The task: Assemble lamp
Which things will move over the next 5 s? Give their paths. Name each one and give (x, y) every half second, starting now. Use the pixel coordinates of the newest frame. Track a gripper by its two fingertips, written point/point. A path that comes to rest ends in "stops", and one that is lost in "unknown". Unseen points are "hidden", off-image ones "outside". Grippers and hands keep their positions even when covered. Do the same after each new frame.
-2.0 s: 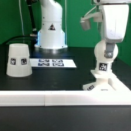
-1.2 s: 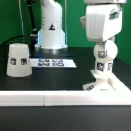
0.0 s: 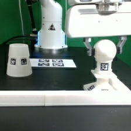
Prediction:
gripper: (94, 55)/(115, 53) (93, 54)/(116, 54) (95, 53)/(115, 55) (98, 53)/(115, 56) (98, 53)/(119, 56) (95, 54)/(122, 54) (95, 56)/(121, 53) (101, 56)/(118, 52) (106, 57)/(113, 52) (107, 57)/(110, 52) (107, 56)/(110, 52)

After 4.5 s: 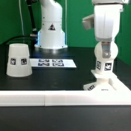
white lamp bulb: (106, 55) (106, 55) (105, 54) (102, 53) (98, 53) stops
white lamp base: (103, 84) (103, 84) (101, 84) (98, 83) (94, 83) stops
gripper: (107, 57)/(110, 52) (107, 56)/(110, 52) (102, 56)/(114, 52) (95, 54)/(113, 52) (91, 54)/(114, 52) (86, 42)/(109, 41) (74, 35)/(96, 34) (61, 38)/(83, 38) (58, 40)/(79, 39) (49, 39)/(70, 39) (37, 40)/(57, 40)

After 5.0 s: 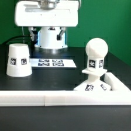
white lamp shade: (19, 61) (19, 61) (19, 61) (19, 61) (19, 61) (20, 60) (20, 60) (30, 52) (41, 43) (53, 34) (72, 29)
gripper: (37, 40)/(57, 40) (24, 40)/(45, 40) (17, 41)/(38, 41) (19, 45)/(40, 45) (20, 50)/(41, 50) (29, 50)/(32, 50) (30, 50)/(31, 50) (43, 41)/(44, 41) (62, 20)/(63, 20) (62, 21)/(63, 20) (79, 8)/(81, 8)

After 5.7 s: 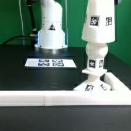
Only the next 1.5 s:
white lamp base: (93, 84) (92, 83) (90, 83) (88, 83)
white lamp shade: (100, 21) (96, 39) (93, 51) (92, 53)
gripper: (112, 5)/(113, 5) (108, 23)/(110, 23) (105, 39)/(107, 39) (95, 36)/(103, 35)

